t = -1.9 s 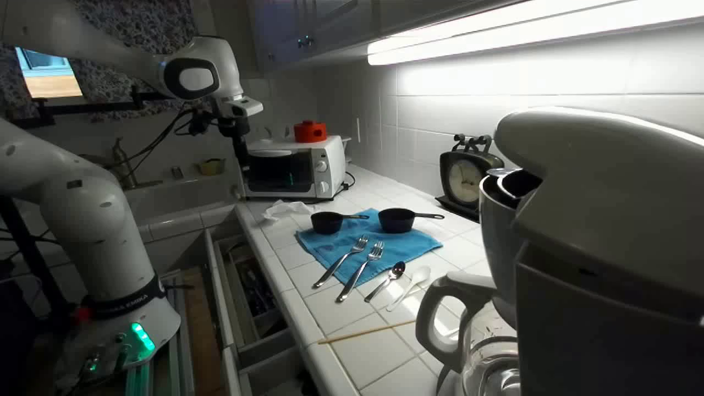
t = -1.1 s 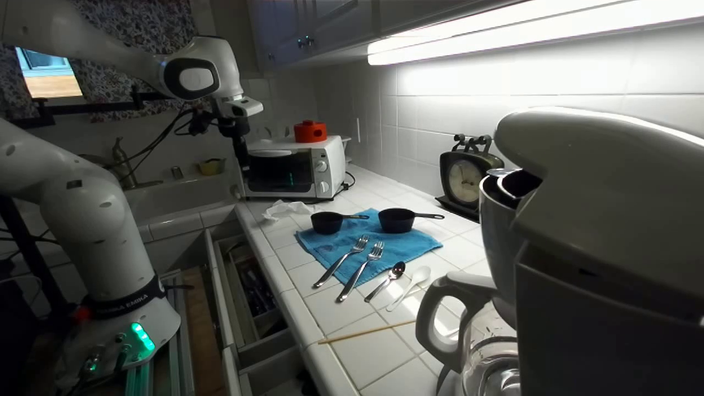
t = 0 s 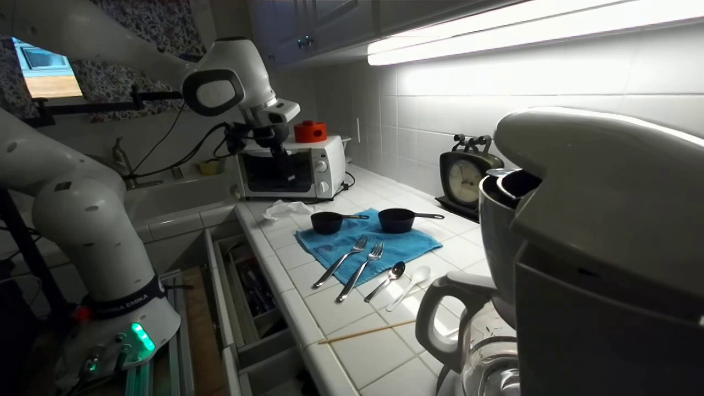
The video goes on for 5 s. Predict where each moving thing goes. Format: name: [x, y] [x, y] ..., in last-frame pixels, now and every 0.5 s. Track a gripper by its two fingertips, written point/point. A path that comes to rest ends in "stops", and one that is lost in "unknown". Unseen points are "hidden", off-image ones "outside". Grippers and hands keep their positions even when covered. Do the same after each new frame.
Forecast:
gripper: [294, 185]/[287, 173] [296, 190]/[289, 176] [308, 211]/[308, 194] [331, 222]/[326, 205] [338, 230]/[331, 213] [344, 234]/[330, 220] [354, 254]/[336, 240] [371, 268]/[350, 255] [382, 273]/[360, 259] [390, 283]/[369, 267] [395, 281]/[375, 264]

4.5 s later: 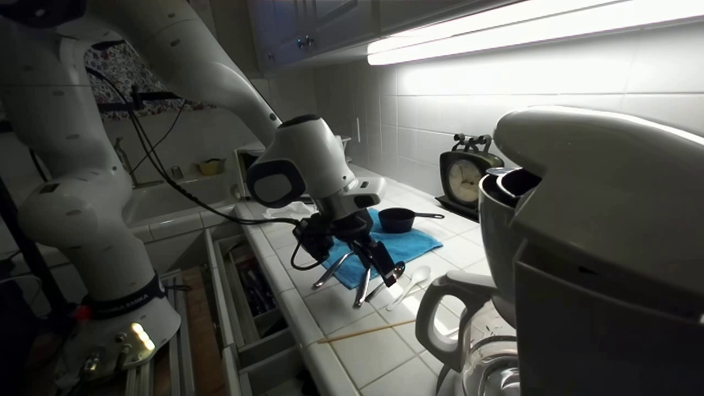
metal spoon: [386, 280] [386, 282] [386, 283] [386, 284] [386, 284] [386, 282] [386, 278] [386, 275] [383, 265] [380, 252] [370, 241]
gripper: [390, 283]/[369, 267] [395, 281]/[376, 264] [398, 288]/[380, 269] [402, 290]/[388, 274] [404, 287]/[391, 274] [402, 282]/[392, 273] [398, 273]/[395, 271] [399, 271]/[397, 269] [395, 257]/[394, 256] [389, 243]/[388, 241] [374, 228]/[372, 227]

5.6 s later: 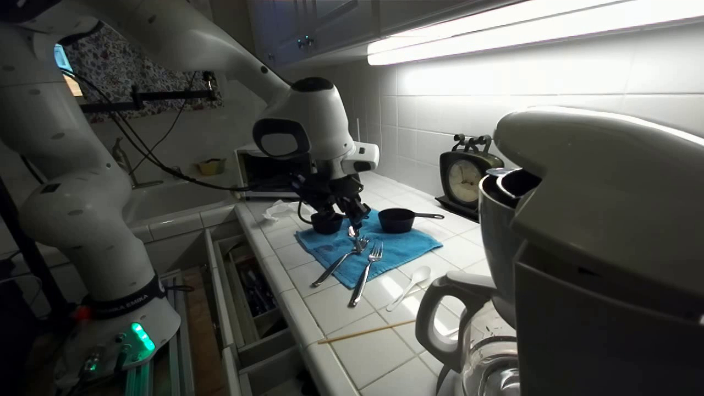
gripper: [358, 228]/[357, 227] [359, 231]/[353, 227] [364, 225]/[342, 217] [367, 228]/[336, 223] [369, 233]/[341, 230] [366, 233]/[349, 232] [364, 232]/[350, 231] [367, 231]/[346, 229] [362, 233]/[351, 232] [362, 228]/[360, 228] [368, 225]/[366, 225]

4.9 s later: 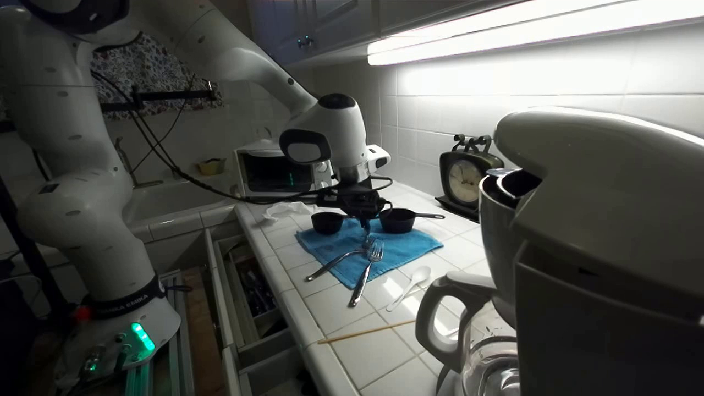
metal spoon: [367, 240] [368, 241] [360, 246] [349, 255] [351, 263] stops
gripper: [366, 226]/[364, 226] [369, 226]/[367, 225] [363, 224]/[361, 223] [353, 230]/[352, 229] [348, 241]/[347, 240] [344, 249]/[337, 244] [340, 254]/[336, 251] [347, 259]/[338, 253] [345, 256]/[343, 254] [345, 252]/[343, 250] [345, 245]/[341, 243]

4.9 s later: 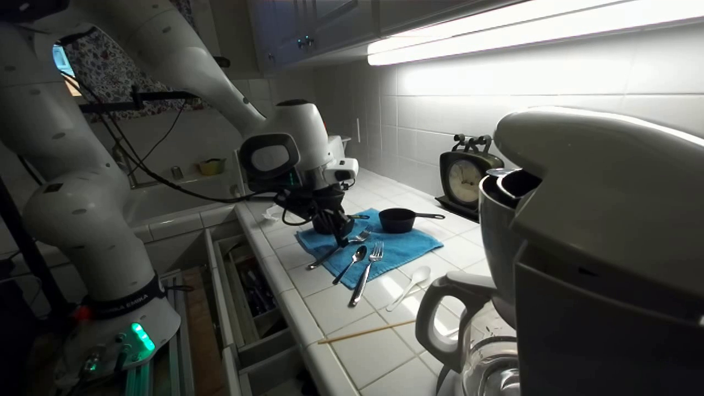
gripper: [345, 245]/[342, 244] [355, 244]/[343, 238] [375, 251]/[352, 240] [388, 266]/[363, 255] [402, 279]/[377, 267] [414, 289]/[390, 275] [423, 291]/[402, 276] [423, 288]/[414, 282] [422, 279]/[420, 278] [416, 266]/[415, 265] [412, 263]/[406, 259]

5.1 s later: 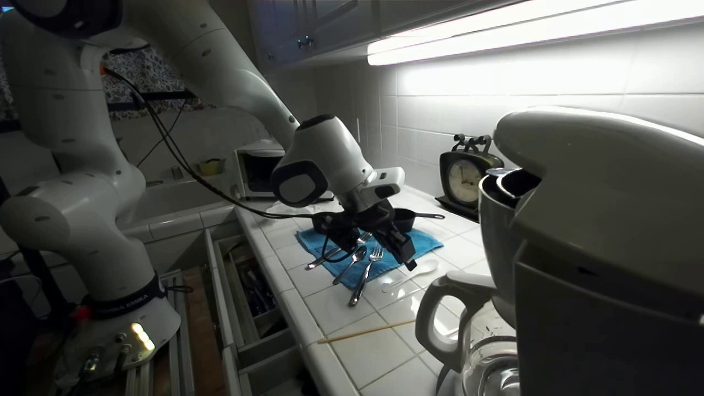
gripper: [412, 267]/[403, 261] [416, 271]/[396, 258] [418, 278]/[403, 269] [423, 277]/[411, 270] [423, 275]/[414, 269] [420, 270]/[419, 269] [418, 261]/[416, 260] [419, 252]/[417, 251] [424, 254]/[410, 247] [422, 261]/[406, 253] [421, 261]/[407, 254]

